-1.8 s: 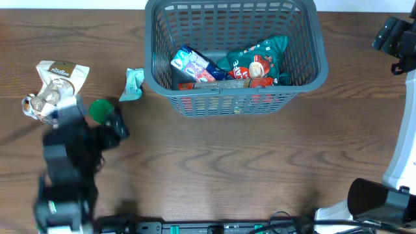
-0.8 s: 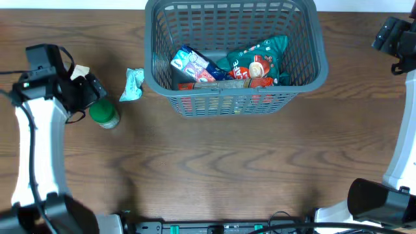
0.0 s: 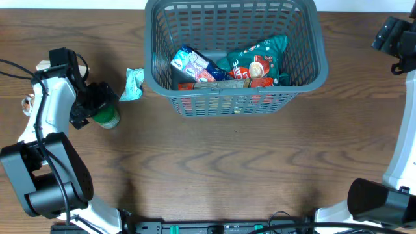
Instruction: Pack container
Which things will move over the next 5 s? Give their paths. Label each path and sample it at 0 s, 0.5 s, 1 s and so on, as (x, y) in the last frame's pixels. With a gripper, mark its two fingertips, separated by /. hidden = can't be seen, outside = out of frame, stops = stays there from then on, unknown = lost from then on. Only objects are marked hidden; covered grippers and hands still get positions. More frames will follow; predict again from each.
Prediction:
green-lidded jar: (104, 114) (104, 114) (104, 114) (104, 114) (104, 115) (102, 111) (95, 52) (113, 15) (167, 31) hidden hidden
left gripper: (86, 122)/(113, 100) (87, 123)/(114, 101) (91, 127)/(117, 105) (94, 126)/(115, 107) (95, 124)/(113, 108) (93, 120)/(111, 104) (90, 64)/(106, 45) (111, 30)/(123, 8) (167, 45)/(173, 21) (204, 63)/(211, 41) (206, 74)/(216, 54)

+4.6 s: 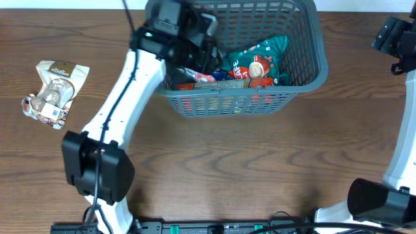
green-lidded jar: hidden hidden (194, 76) (187, 78) stops
left gripper: (206, 68)/(215, 47) (205, 75)/(216, 55) (199, 81)/(222, 59) (195, 52)/(217, 37) (126, 42)/(145, 23) (92, 47)/(106, 27) (104, 61)/(118, 47) (116, 75)/(135, 69) (120, 83)/(142, 79) (121, 86)/(144, 83) (121, 87)/(144, 85)

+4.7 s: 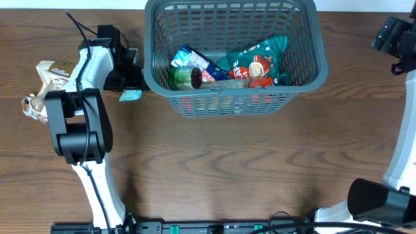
small light teal packet: (133, 84) (133, 85) (133, 85) (131, 84) (118, 47) hidden (209, 18) hidden hidden hidden (210, 54)
left gripper: (121, 87)/(144, 84) (122, 87)/(144, 85) (122, 88)/(143, 85) (128, 86)/(136, 84) (114, 48)/(123, 47) (105, 19)/(114, 16) (203, 31)/(210, 24) (207, 45)/(215, 37) (211, 59)/(220, 50) (146, 64)/(159, 54) (36, 63)/(55, 52)

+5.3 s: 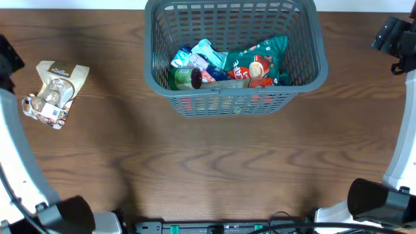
beige and brown food pouch: (56, 93) (56, 93) (56, 93) (56, 92) (56, 90) (55, 78) (51, 49) (47, 19) (137, 27) (228, 34) (259, 41)
left gripper: (1, 73)/(20, 64) (23, 87)/(44, 77) (36, 98)/(64, 89) (41, 95)/(61, 88) (45, 93)/(59, 88) (48, 81)/(57, 76) (47, 55)/(56, 49) (47, 29)/(55, 22) (130, 36)/(137, 30) (213, 44)/(219, 37) (225, 44)/(234, 35)

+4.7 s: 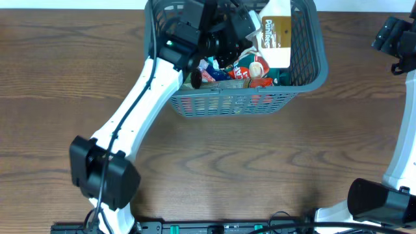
beige and brown food pouch: (264, 36) (256, 45) (248, 53) (240, 62) stops
left gripper: (246, 47)/(252, 40) (211, 41)/(221, 32) (177, 35)/(191, 24) (143, 29)/(160, 16) (102, 33)/(118, 22) (103, 44)/(119, 34) (104, 52)/(120, 42) (104, 52)/(120, 42) (78, 81)/(110, 71) (53, 110)/(100, 101) (46, 127)/(100, 119)

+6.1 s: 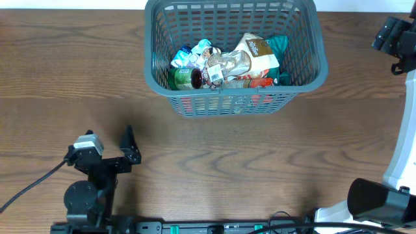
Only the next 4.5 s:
left gripper: (89, 130)/(129, 125) (95, 133)/(133, 128) (100, 136)/(137, 130) (101, 136)/(138, 132) (100, 134)/(139, 132) stops

